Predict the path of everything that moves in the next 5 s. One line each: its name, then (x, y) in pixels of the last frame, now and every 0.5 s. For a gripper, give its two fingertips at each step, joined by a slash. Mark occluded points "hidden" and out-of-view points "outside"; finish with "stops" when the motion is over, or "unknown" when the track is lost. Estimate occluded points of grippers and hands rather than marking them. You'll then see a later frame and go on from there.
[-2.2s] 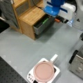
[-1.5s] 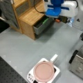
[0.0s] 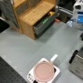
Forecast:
black-framed glass oven door: (82, 43) (82, 43) (82, 43) (82, 42) (81, 41) (80, 40) (77, 39) (76, 39) (74, 39) (73, 40) (73, 40)
gripper: outside outside outside outside outside (80, 29)/outside (73, 29)/outside (70, 31)/(81, 30) (65, 31)/(76, 30) (63, 31)/(74, 30) (63, 31)/(74, 29)

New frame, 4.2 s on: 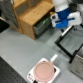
gripper: (64, 31)/(74, 30) (63, 31)/(73, 29) (65, 32)/(76, 30) (70, 34)/(82, 31) (74, 35)/outside (79, 37)/outside (82, 40)/outside (82, 41)/outside outside outside outside

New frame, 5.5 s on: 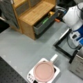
silver oven tray: (82, 47) (82, 47) (82, 47) (82, 47) (82, 46) (80, 45) (78, 44) (77, 43) stops
teal bowl: hidden hidden hidden hidden hidden (82, 40) (82, 39) (82, 38) stops
gripper: outside outside outside outside outside (82, 37)/outside (79, 35)/(80, 34) (76, 36)/(80, 33) (73, 37)/(82, 32) stops

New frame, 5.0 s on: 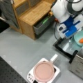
teal bowl: (81, 38) (81, 38) (81, 40) (80, 42) stops
orange toy carrot: (82, 40) (82, 40) (82, 43) (82, 44) stops
gripper: (73, 38)/(82, 32) (73, 38)/(82, 32) (69, 38)/(80, 34) (69, 36)/(80, 35) (69, 35)/(81, 34) (70, 30)/(82, 29) (70, 30)/(82, 29) (69, 33)/(82, 34) (68, 37)/(80, 38) (67, 39)/(78, 40) (67, 38)/(78, 40)

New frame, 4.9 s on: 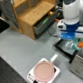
teal bowl: (80, 42) (80, 42) (80, 41) (80, 40) (80, 40) (80, 40) (79, 40) (78, 40) (77, 40) (70, 40) (63, 42)
orange toy carrot: (82, 44) (82, 44) (80, 42) (79, 41) (80, 40) (80, 40) (78, 40) (77, 40) (75, 40) (69, 40) (61, 42)
gripper: (67, 39)/(78, 40) (69, 38)/(76, 40) (72, 39)/(73, 39) (72, 38)/(73, 38) (73, 38)/(73, 38) (73, 38)/(73, 38) (71, 37)/(72, 37) (70, 37)/(70, 37) (69, 36)/(69, 36) (62, 36)/(62, 36) (55, 38)/(55, 38)

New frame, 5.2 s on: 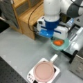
teal bowl: (60, 43) (50, 47) (44, 48) (37, 52) (32, 55) (29, 57) (27, 58) (26, 58) stops
orange toy carrot: (59, 43) (50, 48) (47, 52) (39, 55) (34, 58) (31, 60) (30, 61) (29, 61) (28, 61) stops
gripper: (52, 39)/(52, 39) (42, 43)/(43, 43) (37, 44)/(37, 44) (30, 48)/(30, 48) (25, 50)/(25, 51) (22, 52)/(22, 53) (21, 54)/(21, 54) (20, 53)/(22, 54) (17, 51)/(24, 55) (16, 50)/(25, 55) (19, 47)/(28, 52)

